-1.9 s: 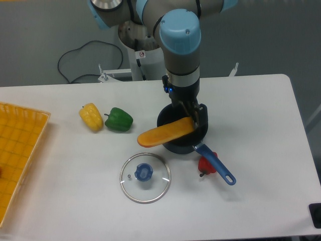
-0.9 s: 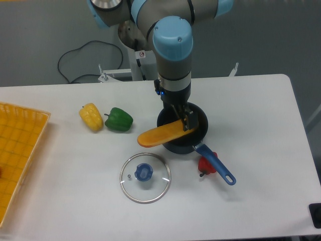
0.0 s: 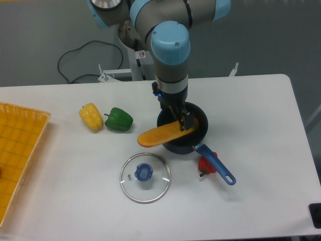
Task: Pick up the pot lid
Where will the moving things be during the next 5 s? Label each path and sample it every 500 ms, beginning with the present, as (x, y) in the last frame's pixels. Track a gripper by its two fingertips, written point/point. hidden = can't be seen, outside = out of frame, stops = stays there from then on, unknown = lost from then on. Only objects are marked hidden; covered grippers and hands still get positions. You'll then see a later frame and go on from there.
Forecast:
gripper: (183, 129)/(165, 108) (182, 128)/(165, 108) (182, 128)/(164, 108) (179, 130)/(160, 111) (180, 132)/(159, 115) (180, 132)/(157, 116) (177, 134)/(152, 121) (172, 144)/(145, 136) (166, 153)/(139, 144) (159, 162)/(133, 154) (153, 168)/(127, 159)

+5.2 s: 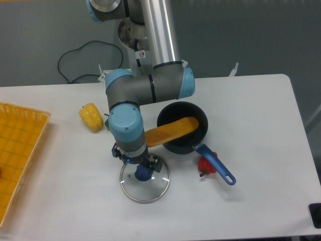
gripper: (152, 171)/(127, 162) (154, 174)/(129, 165) (155, 174)/(131, 165) (155, 177)/(131, 168) (154, 175)/(130, 166) (154, 175)/(130, 166) (154, 175)/(130, 167) (154, 176)/(130, 167) (153, 175)/(132, 167) (152, 175)/(132, 168) (151, 176)/(134, 170)

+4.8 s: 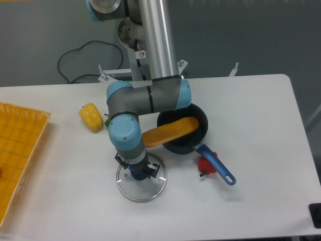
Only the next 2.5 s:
gripper: (151, 176)/(133, 169) (150, 176)/(135, 170) (149, 176)/(135, 171) (148, 179)/(135, 174) stops

